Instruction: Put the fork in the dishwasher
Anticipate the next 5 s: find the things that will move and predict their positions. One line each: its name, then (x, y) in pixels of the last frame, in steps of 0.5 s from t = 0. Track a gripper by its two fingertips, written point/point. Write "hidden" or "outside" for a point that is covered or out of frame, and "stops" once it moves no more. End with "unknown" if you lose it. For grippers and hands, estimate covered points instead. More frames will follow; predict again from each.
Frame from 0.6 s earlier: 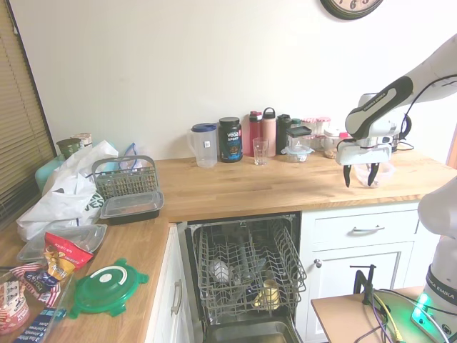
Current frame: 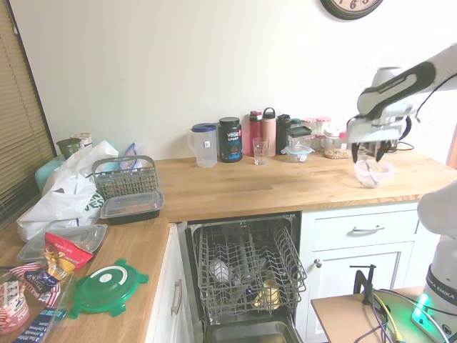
silver fork: (371, 173) (371, 173) (371, 173) (371, 173) (370, 172) (369, 173) (370, 174) (371, 172) (371, 151) (338, 172) (312, 200)
robot gripper: (355, 163)/(377, 161) (359, 166)/(381, 165) (364, 169)/(384, 169) (363, 174)/(382, 174) (360, 176)/(376, 176) (363, 175)/(374, 175) (366, 174)/(373, 174) (367, 171)/(372, 171) (365, 149)/(370, 148) (333, 171)/(338, 169) (306, 199)/(310, 196)

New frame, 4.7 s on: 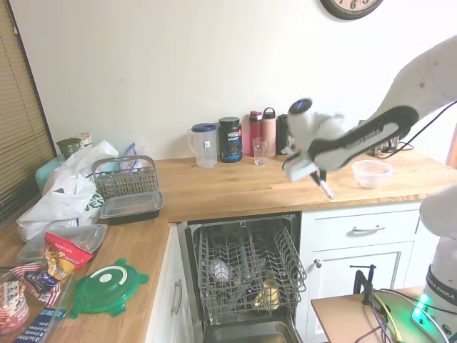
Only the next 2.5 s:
silver fork: (323, 185) (306, 208) (289, 230) (273, 251) (272, 251) (265, 274)
robot gripper: (319, 185)/(323, 182) (300, 205)/(304, 202) (280, 226)/(284, 223) (262, 244)/(266, 241) (256, 247)/(269, 237) (249, 236)/(264, 224)

